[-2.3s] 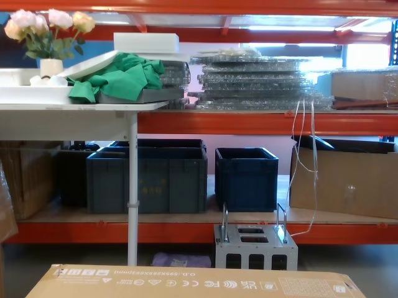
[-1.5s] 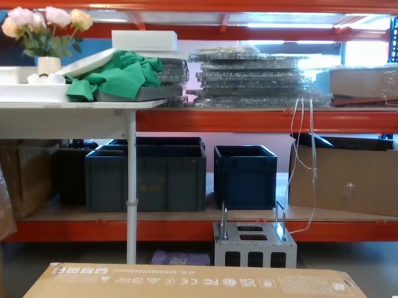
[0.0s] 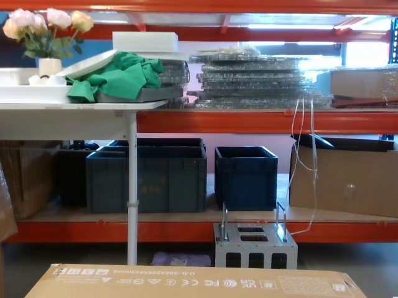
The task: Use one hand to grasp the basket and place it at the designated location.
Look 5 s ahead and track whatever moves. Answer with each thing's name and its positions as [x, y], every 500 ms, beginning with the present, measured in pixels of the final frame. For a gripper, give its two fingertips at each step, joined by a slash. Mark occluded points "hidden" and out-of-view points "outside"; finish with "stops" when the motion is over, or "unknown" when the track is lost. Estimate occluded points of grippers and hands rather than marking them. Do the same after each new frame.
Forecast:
clear plastic basket with red bar handle: hidden hidden hidden hidden [391, 130] [381, 192] [371, 221] [361, 228] [341, 235] [327, 243] [308, 255]
black two-finger gripper: outside outside outside outside outside outside outside outside outside [392, 241]/[397, 246] [378, 260]/[382, 265]

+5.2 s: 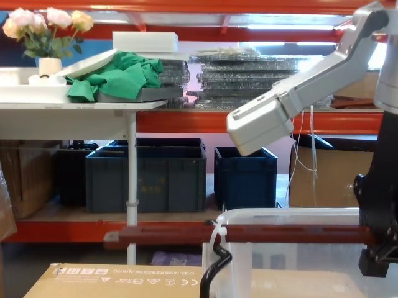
clear plastic basket with red bar handle: [300, 259] [286, 276] [283, 286] [285, 291] stops
black two-finger gripper: [371, 269]/[374, 274] [341, 297]/[345, 297] [333, 297]/[338, 297] [330, 297]/[335, 297] [328, 297]/[337, 297] [325, 297]/[342, 297] [322, 295]/[351, 297] [318, 292]/[359, 297] [319, 274]/[359, 297] [327, 239]/[358, 288] [340, 215]/[366, 273]

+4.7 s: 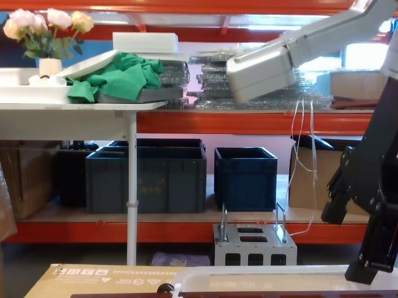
black two-finger gripper: [331, 222]/[358, 281] [345, 210]/[372, 268] [347, 217]/[374, 275] [336, 230]/[363, 290] [326, 245]/[354, 297] [322, 256]/[353, 297] [321, 268]/[353, 297] [324, 290]/[356, 297] [325, 297]/[356, 297] [328, 297]/[351, 297] [331, 297]/[345, 297]

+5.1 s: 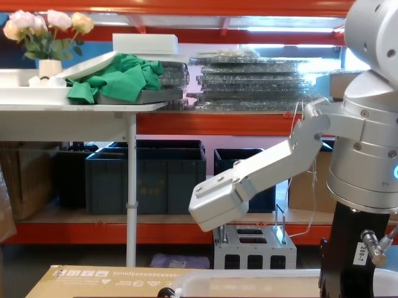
clear plastic basket with red bar handle: [285, 291] [286, 291] [287, 289] [289, 272] [289, 259] [304, 245] [330, 230] [348, 224] [364, 218] [383, 211] hidden
black two-finger gripper: [332, 297]/[344, 297] [336, 297]/[341, 297] [341, 297]/[346, 297] [341, 290]/[345, 295] [345, 276]/[348, 282] outside outside outside outside outside outside

